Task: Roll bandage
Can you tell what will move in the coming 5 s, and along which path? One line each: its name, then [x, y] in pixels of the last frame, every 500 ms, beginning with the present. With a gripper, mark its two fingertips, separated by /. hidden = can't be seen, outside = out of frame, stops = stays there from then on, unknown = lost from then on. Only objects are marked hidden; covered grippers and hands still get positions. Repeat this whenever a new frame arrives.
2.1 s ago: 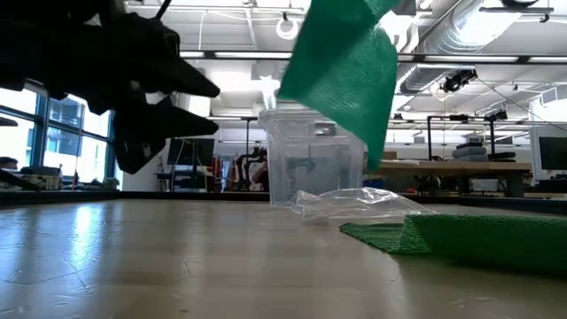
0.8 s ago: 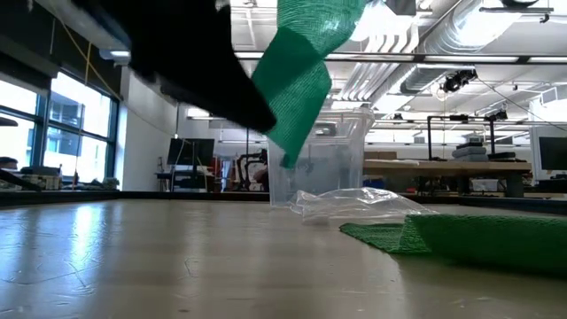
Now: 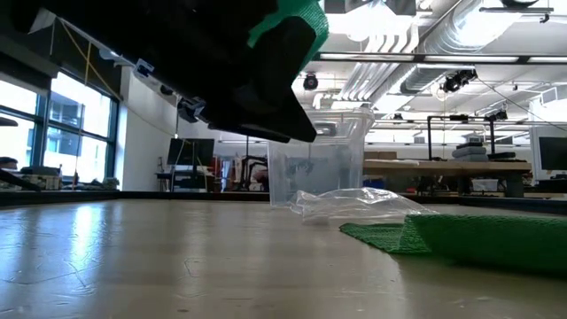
green bandage strip: [288, 31] [292, 19] [306, 7] hidden [332, 7] [318, 52] [355, 101] [365, 111] [362, 111] [354, 111] [349, 111]
robot's left gripper: [288, 123]/[310, 123] [280, 80]/[306, 78] [298, 39]/[303, 36] outside outside [266, 42]/[266, 30] [286, 44]/outside outside outside outside outside

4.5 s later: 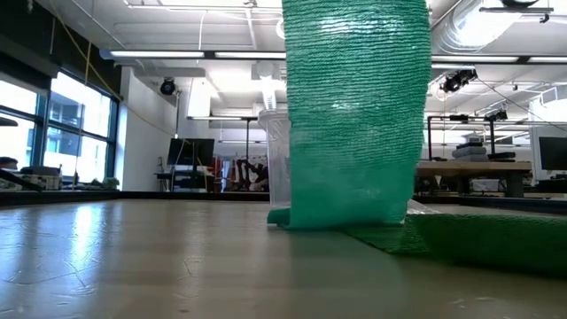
green bandage strip: [354, 111] [349, 111] [344, 111] [342, 111] [342, 111] [344, 111] [346, 111] [346, 111] [344, 109] [342, 108] [329, 111]

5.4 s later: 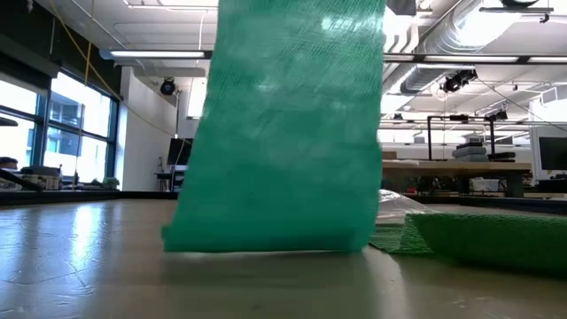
green bandage strip: [285, 128] [357, 131] [343, 123] [262, 117] hidden hidden [332, 51] [283, 159] [283, 137] [284, 145] [275, 146]

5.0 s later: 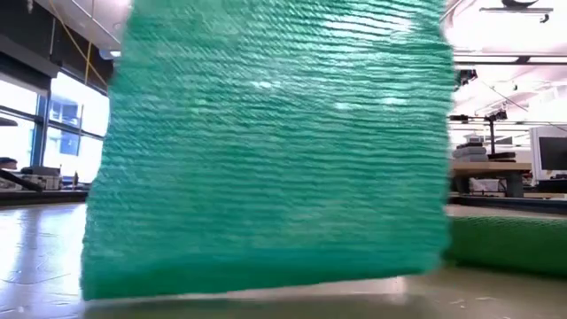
green bandage strip: [275, 146] [219, 144] [264, 142] [315, 109] [358, 80] [366, 74] [413, 82] [439, 91] [408, 88] [343, 85] [352, 101]
robot's left gripper: outside outside outside outside outside outside outside outside outside outside [332, 6]/[332, 6]

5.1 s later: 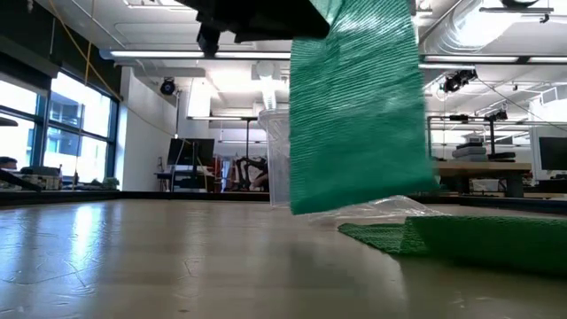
green bandage strip: [358, 105] hidden hidden hidden hidden [436, 82] [459, 78] [492, 75] [468, 60] [489, 42] [501, 46]
robot's left gripper: [327, 18]/[327, 18] outside outside outside outside outside outside outside outside outside [324, 98]/[347, 44]

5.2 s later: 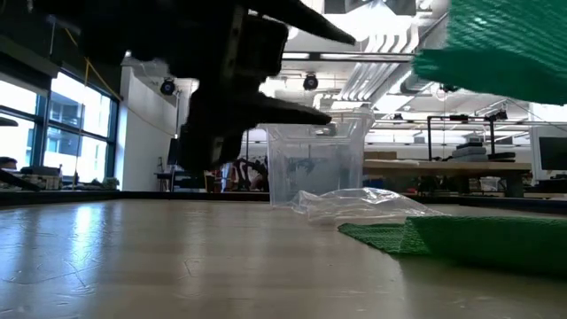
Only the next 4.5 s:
green bandage strip: [503, 49] [473, 19] [465, 16] [473, 31] [481, 46] [487, 42] [493, 34] [492, 34] [481, 44] [470, 44]
robot's left gripper: [324, 102]/[347, 27] [364, 109]/[407, 4] [405, 37]/outside [416, 17]/outside [379, 73]/[392, 7] [375, 73]/[385, 12] [373, 71]/[383, 11] [384, 22]/outside [362, 9]/outside [363, 41]/outside

